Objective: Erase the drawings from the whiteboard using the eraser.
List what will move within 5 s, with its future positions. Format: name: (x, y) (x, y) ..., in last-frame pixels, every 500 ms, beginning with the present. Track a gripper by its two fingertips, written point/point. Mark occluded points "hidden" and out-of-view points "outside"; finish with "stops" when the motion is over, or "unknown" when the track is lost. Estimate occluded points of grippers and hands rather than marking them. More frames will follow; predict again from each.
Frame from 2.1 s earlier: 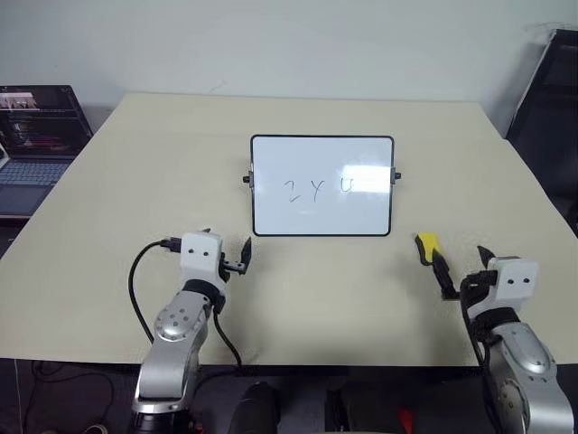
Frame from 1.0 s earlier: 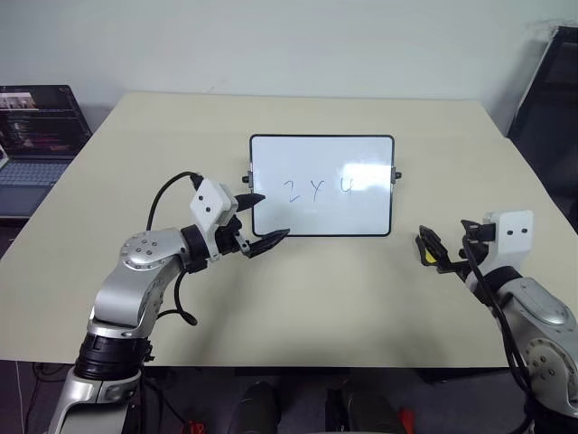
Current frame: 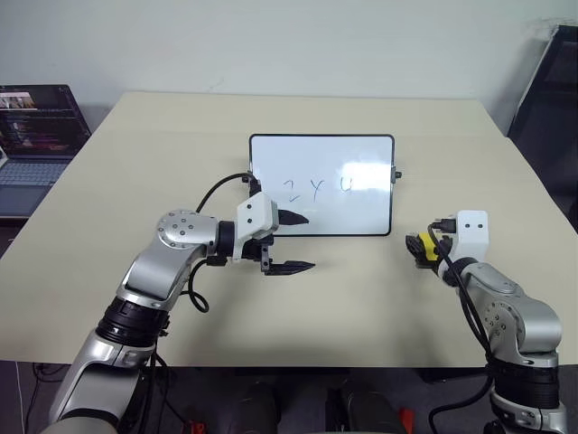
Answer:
yellow and black eraser: (429, 249) (429, 249) (418, 237) (398, 217) (352, 178) (351, 183) (355, 182) (352, 182) (353, 187) (354, 186) (351, 204)
left gripper: (310, 222)/(316, 265) (309, 222)/(315, 265) (299, 223)/(309, 263) (281, 224)/(298, 259) (280, 214)/(301, 247) (282, 210)/(304, 242) (285, 212)/(307, 244) (287, 213)/(309, 245) (281, 215)/(304, 245) (265, 210)/(290, 239) (240, 211)/(270, 234)
right gripper: (406, 236)/(440, 231) (413, 239)/(437, 234) (405, 231)/(424, 226) (387, 218)/(405, 210) (342, 181)/(359, 171) (344, 187)/(359, 177) (348, 186)/(363, 176) (345, 186)/(360, 176) (346, 191)/(361, 180) (345, 190)/(361, 179) (338, 207)/(356, 196)

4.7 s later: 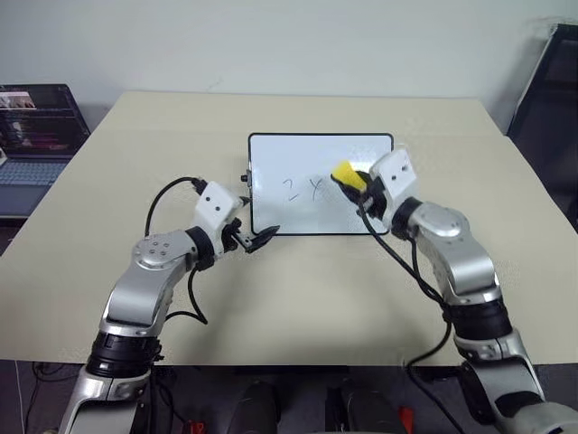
yellow and black eraser: (350, 178) (352, 221) (332, 199) (315, 183) (316, 176) (315, 182) (316, 201) (325, 174) (322, 193) (326, 192) (317, 178)
left gripper: (251, 199)/(281, 226) (232, 219)/(263, 240) (240, 209)/(269, 233) (249, 201)/(277, 227) (257, 203)/(284, 230) (261, 203)/(288, 231) (263, 203)/(289, 231) (265, 204)/(290, 235) stops
right gripper: (338, 182)/(356, 171) (339, 223)/(357, 212) (323, 204)/(339, 192) (309, 189)/(322, 177) (311, 183)/(322, 169) (310, 190)/(321, 175) (312, 208)/(321, 193) (319, 180)/(331, 166) (317, 201)/(327, 186) (322, 199)/(331, 184) (312, 185)/(322, 171)

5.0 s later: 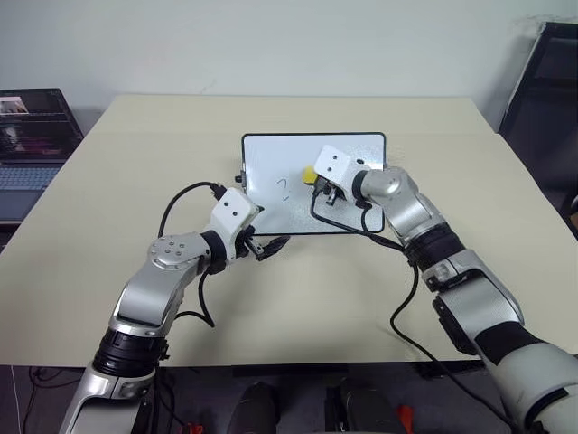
yellow and black eraser: (317, 178) (324, 181) (330, 185) (322, 189) (299, 181) (288, 181) (294, 179) (298, 175) (304, 186) (304, 202) (299, 200)
left gripper: (265, 208)/(291, 236) (247, 208)/(277, 230) (229, 207)/(263, 224) (227, 207)/(261, 222) (233, 205)/(265, 222) (236, 206)/(267, 224) (239, 209)/(270, 227) (241, 210)/(272, 228) stops
right gripper: (312, 185)/(322, 171) (315, 188)/(328, 174) (318, 190)/(334, 177) (311, 195)/(326, 181) (292, 187)/(304, 173) (283, 188)/(293, 174) (289, 187)/(298, 172) (293, 182)/(302, 167) (300, 194)/(306, 178) (302, 210)/(305, 194) (297, 208)/(300, 192)

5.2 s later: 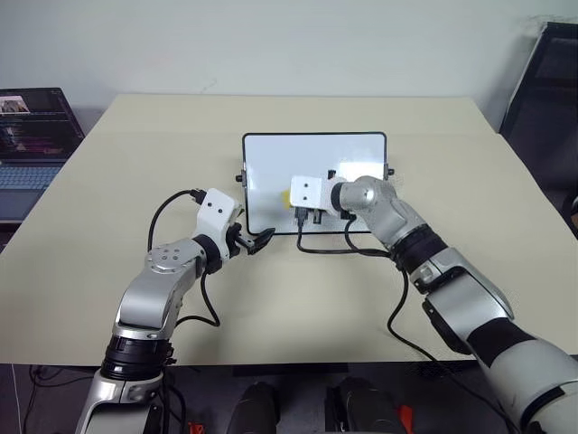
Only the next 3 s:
yellow and black eraser: (297, 199) (306, 189) (337, 190) (420, 215) (429, 240) (434, 244) (433, 245)
left gripper: (244, 209)/(275, 228) (245, 209)/(276, 228) (265, 201)/(293, 224) (340, 221)/(351, 262) (359, 224)/(365, 265) (364, 224)/(368, 267) (286, 208)/(314, 231)
right gripper: (295, 207)/(298, 191) (303, 197)/(308, 181) (331, 197)/(341, 183) (409, 216)/(428, 210) (418, 238)/(438, 233) (418, 239)/(446, 234) (396, 233)/(435, 223)

